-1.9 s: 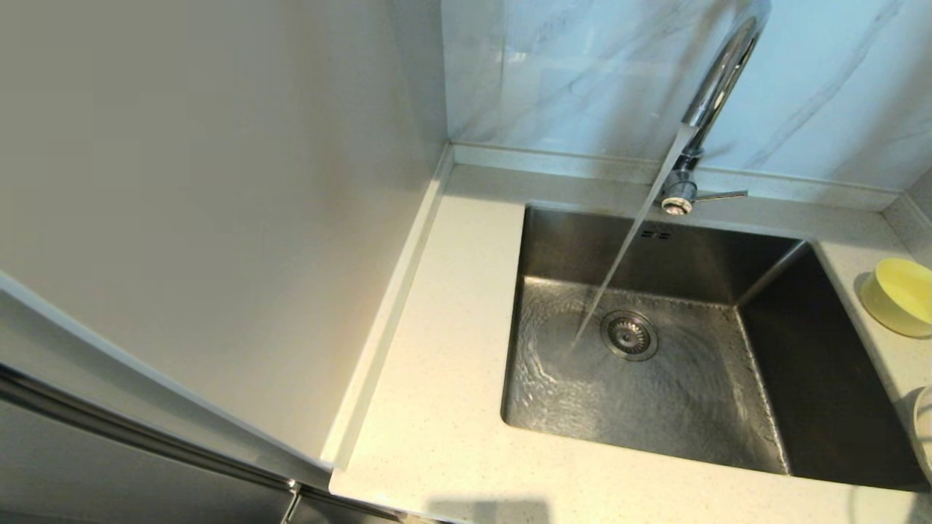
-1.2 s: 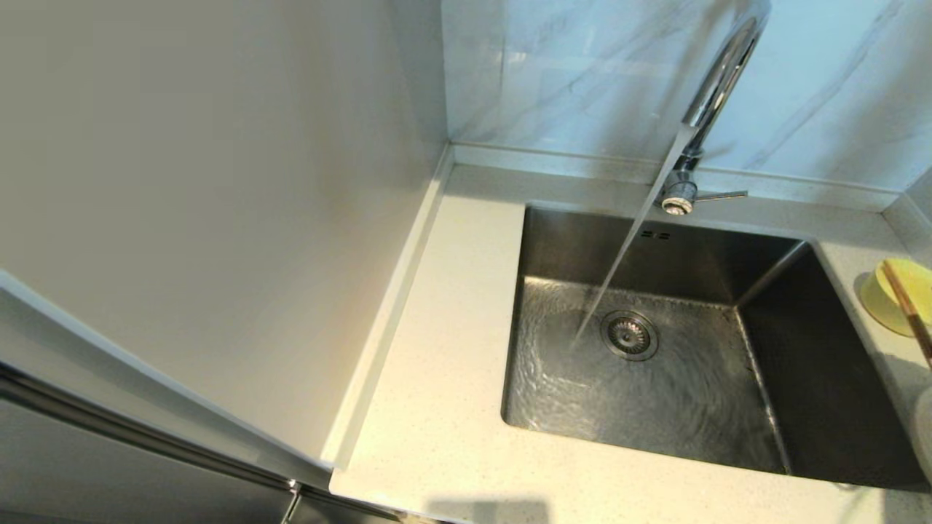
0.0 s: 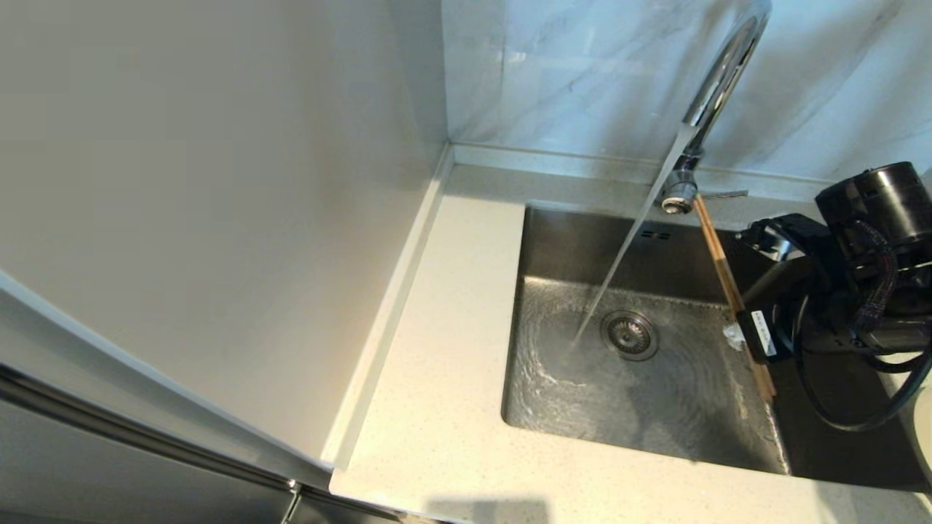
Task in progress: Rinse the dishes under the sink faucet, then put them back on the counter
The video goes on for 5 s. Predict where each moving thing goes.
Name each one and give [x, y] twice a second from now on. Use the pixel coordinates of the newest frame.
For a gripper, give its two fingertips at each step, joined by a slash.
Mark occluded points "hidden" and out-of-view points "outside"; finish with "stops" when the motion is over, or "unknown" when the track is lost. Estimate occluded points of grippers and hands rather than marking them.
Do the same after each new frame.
wooden chopsticks: [735, 297] [697, 293] [687, 288] [688, 286] [703, 295] [767, 290] [842, 293] [865, 307] hidden hidden hidden
robot's right gripper: [735, 334]/[743, 332] [699, 329]/[707, 326] [689, 326]/[697, 323] [691, 318]/[699, 316] [693, 316]/[701, 314] [766, 349]/[774, 347] [833, 346]/[844, 345] [893, 315]/[905, 314] outside outside [913, 309]/[922, 310]

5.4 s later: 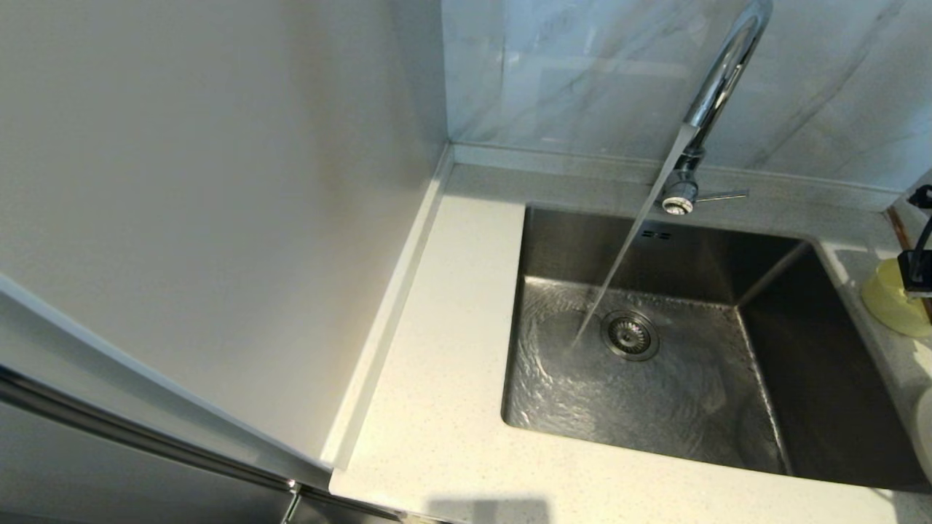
robot's right gripper: [915, 301]/[925, 301] [912, 299]/[930, 299] [894, 295]/outside [922, 260]/outside outside [926, 480]/outside [892, 483]/outside [891, 477]/outside [930, 465]/outside [923, 458]/[927, 458] [922, 467]/[925, 467]

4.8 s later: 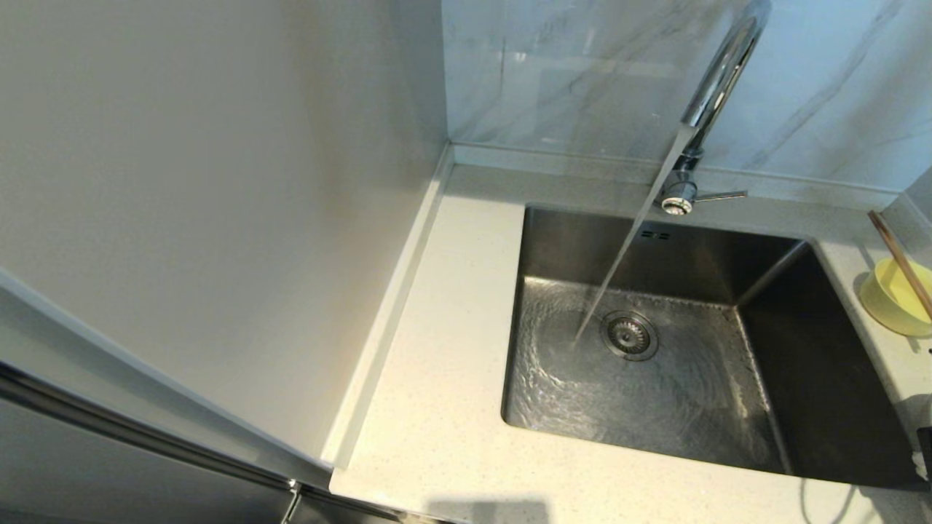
white plate: [929, 434] [922, 441] [868, 424] [802, 401] [712, 357] [635, 311] [619, 281] [620, 278] [645, 293] [669, 287] [680, 275]
robot's right gripper: [926, 468]/[930, 469] [904, 461]/[907, 461] [846, 442]/[848, 441] [797, 428]/[798, 426] [718, 376]/[719, 375] [638, 337]/[639, 335] [611, 300]/[612, 299] [608, 290]/[609, 289] [625, 294]/[627, 293] [685, 301]/[686, 301] [692, 231]/[692, 232]

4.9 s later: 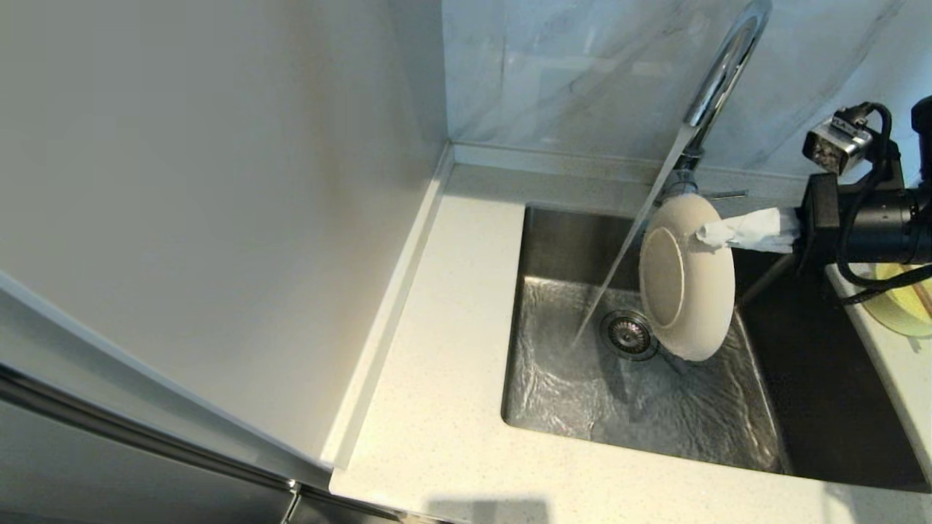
white plate: [686, 277] [666, 274] [651, 298] [741, 308] [814, 320] [860, 336] hidden [931, 408] [930, 422] stops
robot's right gripper: [695, 240]/[696, 241] [672, 235]/[673, 236] [657, 260]/[657, 261] [715, 307]/[716, 307] [802, 312]/[804, 312] [828, 310]/[830, 310] outside outside outside outside [930, 465]/outside

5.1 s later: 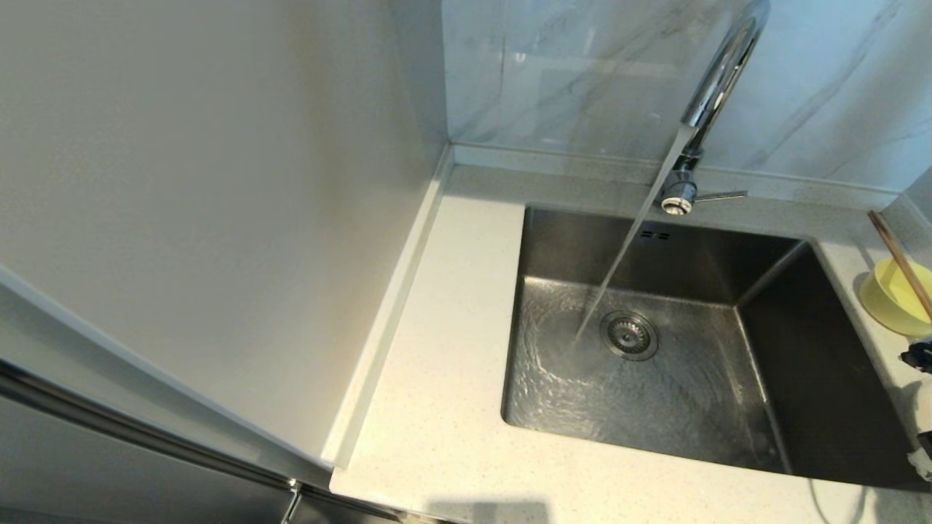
robot's right gripper: [924, 467]/outside [930, 448]/outside [925, 393]/outside outside outside [902, 349]/[904, 349] [823, 311]/[825, 310] [786, 270]/[788, 270] [765, 243]/[767, 242] [743, 231]/[745, 231] [734, 214]/[735, 214]

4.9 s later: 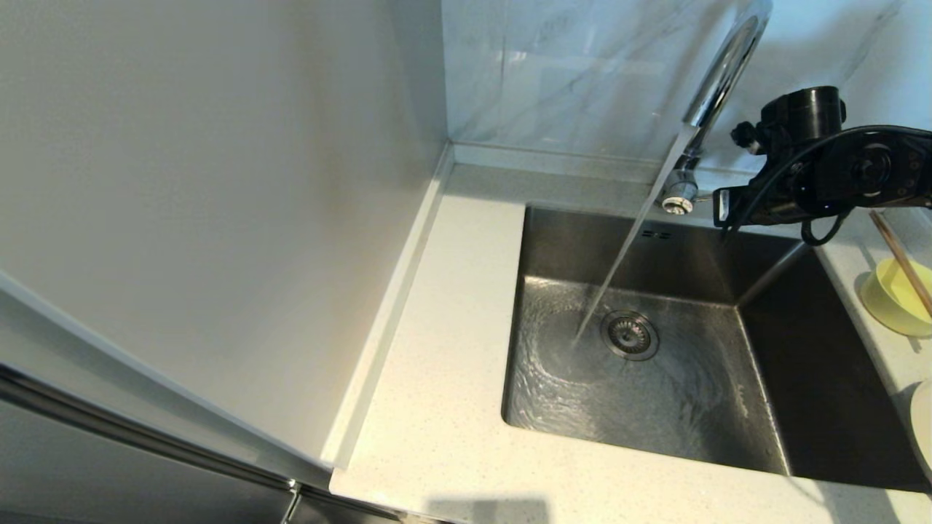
robot's right gripper: [735, 217]/[736, 217] [729, 200]/[731, 200] [740, 186]/[741, 186] [752, 225]/[754, 224] [923, 281]/[925, 281] outside outside outside outside stops

